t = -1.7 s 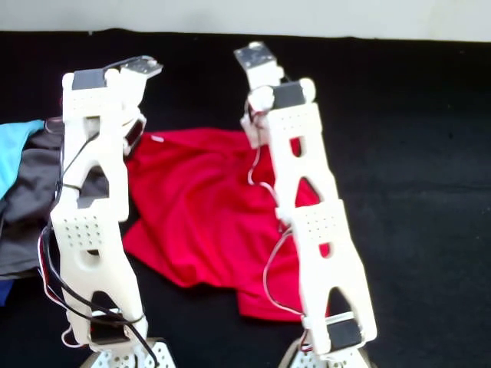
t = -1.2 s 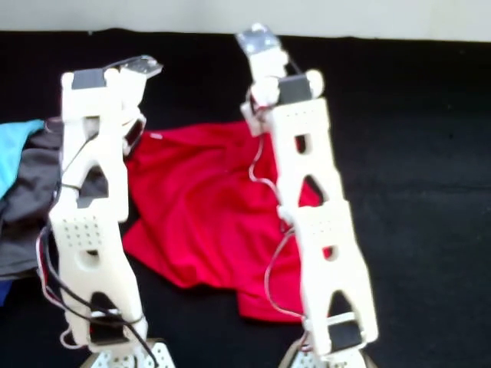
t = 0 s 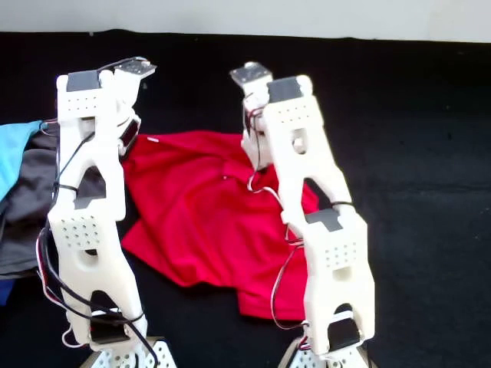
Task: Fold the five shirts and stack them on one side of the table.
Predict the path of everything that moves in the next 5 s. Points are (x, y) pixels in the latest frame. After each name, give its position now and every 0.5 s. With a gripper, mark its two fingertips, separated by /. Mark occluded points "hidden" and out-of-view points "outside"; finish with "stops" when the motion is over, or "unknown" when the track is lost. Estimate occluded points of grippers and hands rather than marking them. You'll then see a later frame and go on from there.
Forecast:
red shirt: (226, 218) (226, 218) (233, 205) (242, 188) (259, 174) (307, 169) (293, 177) (280, 187) (268, 198) (255, 209) (260, 220)
left gripper: (120, 163)/(124, 165) (120, 163)/(124, 165) (114, 156)/(119, 158) (108, 148)/(113, 149) (93, 145)/(99, 147) (44, 166)/(52, 167) (91, 150)/(98, 152) (114, 145)/(120, 147) (122, 148)/(128, 150) (130, 151)/(135, 153) (128, 203)/(133, 204)
right gripper: (256, 173)/(273, 168) (259, 172)/(268, 169) (300, 133)/(307, 131) (350, 84)/(357, 82) (390, 45)/(397, 44) outside (457, 37)/(466, 37) (431, 62)/(440, 62) (388, 104)/(395, 104) (344, 146)/(351, 146) (344, 202)/(351, 201)

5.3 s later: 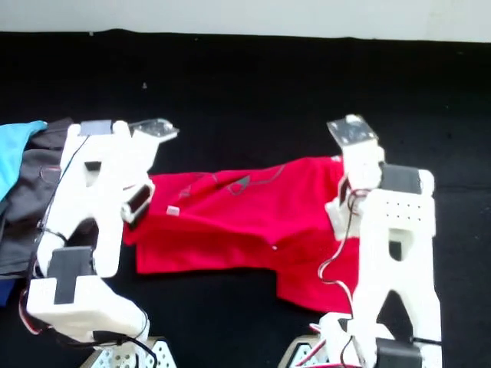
red shirt: (262, 226) (262, 227) (262, 227) (262, 227) (262, 227) (262, 212) stops
left gripper: (127, 234)/(131, 235) (130, 246)/(134, 248) (123, 241)/(141, 254) (120, 200)/(133, 209) (147, 192)/(157, 195) (145, 173)/(154, 176) (140, 194)/(150, 199) (135, 215)/(146, 222) (124, 226)/(133, 230) (121, 229)/(129, 232) (121, 229)/(129, 232)
right gripper: (344, 235)/(351, 234) (345, 253)/(351, 251) (344, 244)/(361, 239) (354, 207)/(369, 205) (330, 193)/(339, 191) (352, 176)/(361, 174) (344, 181)/(353, 179) (336, 186)/(344, 184) (300, 244)/(307, 242) (284, 260)/(291, 257) (284, 256)/(291, 253)

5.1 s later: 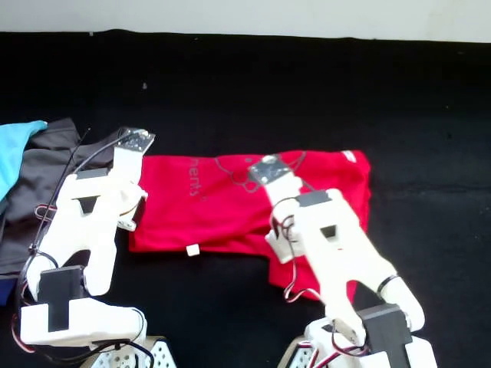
left gripper: (121, 229)/(129, 232) (121, 229)/(129, 232) (122, 225)/(130, 228) (128, 219)/(136, 223) (127, 238)/(135, 241) (124, 234)/(131, 238) stops
right gripper: (285, 255)/(292, 251) (299, 246)/(305, 243) (300, 264)/(307, 261) (297, 260)/(304, 257) (321, 274)/(327, 271) (332, 268)/(338, 266) (324, 274)/(331, 272) (332, 275)/(339, 273) (331, 277)/(337, 274) (331, 273)/(338, 271) (337, 272)/(344, 270)

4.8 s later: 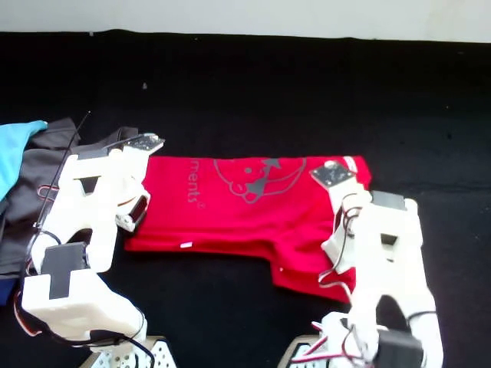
right gripper: (337, 267)/(344, 265) (337, 281)/(344, 278) (333, 260)/(340, 258) (281, 279)/(288, 276) (282, 259)/(288, 256) (282, 259)/(294, 255) (283, 260)/(299, 255) (284, 267)/(302, 262) (286, 280)/(303, 273) (288, 292)/(304, 285) (290, 301)/(303, 294)

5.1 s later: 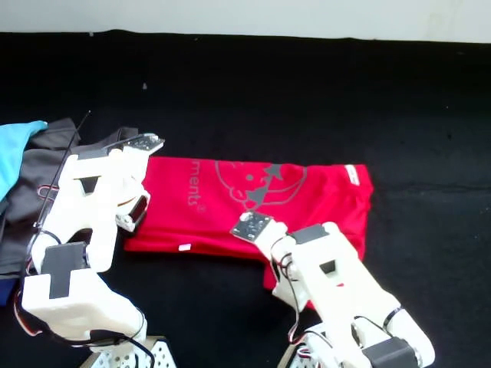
red shirt: (259, 219) (258, 222) (258, 221) (252, 210) (247, 200) stops
dark gray shirt: (52, 192) (52, 192) (52, 192) (52, 192) (52, 192) (52, 192) (52, 192) (52, 192) (52, 192) (48, 185) (32, 176)
light blue shirt: (12, 151) (12, 151) (12, 151) (12, 151) (12, 151) (12, 151) (12, 151) (12, 151) (12, 151) (8, 146) (2, 123)
left gripper: (123, 234)/(130, 237) (123, 234)/(130, 237) (123, 234)/(130, 237) (123, 234)/(130, 237) (123, 234)/(130, 237) (123, 234)/(130, 237) (123, 233)/(130, 236) (118, 220)/(126, 223) (90, 213)/(97, 215) (52, 210)/(60, 212) outside
right gripper: (291, 302)/(302, 295) (293, 301)/(299, 297) (305, 287)/(311, 284) (311, 226)/(317, 224) (317, 166)/(323, 164) (320, 181)/(326, 179) (326, 213)/(333, 211) (327, 215)/(334, 213) (295, 208)/(302, 205) (294, 196)/(301, 193) (321, 215)/(328, 212)

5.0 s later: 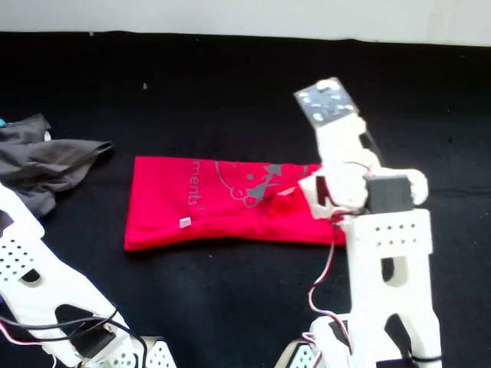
red shirt: (247, 202) (247, 202) (247, 202) (247, 202) (233, 201) (215, 198) (239, 198) (263, 199) stops
left gripper: outside outside (116, 204)/(146, 215) (120, 205)/(152, 212) (119, 199)/(134, 205) (131, 182)/(139, 186) (211, 185)/(216, 188) (278, 192)/(284, 196) (279, 190)/(284, 194) (244, 177)/(250, 180) (242, 187)/(248, 190)
right gripper: (321, 215)/(328, 212) (329, 218)/(336, 215) (335, 220)/(342, 218) (335, 220)/(342, 218) (361, 232)/(368, 232) (376, 280)/(384, 282) (379, 295)/(387, 297) (379, 300)/(386, 302) stops

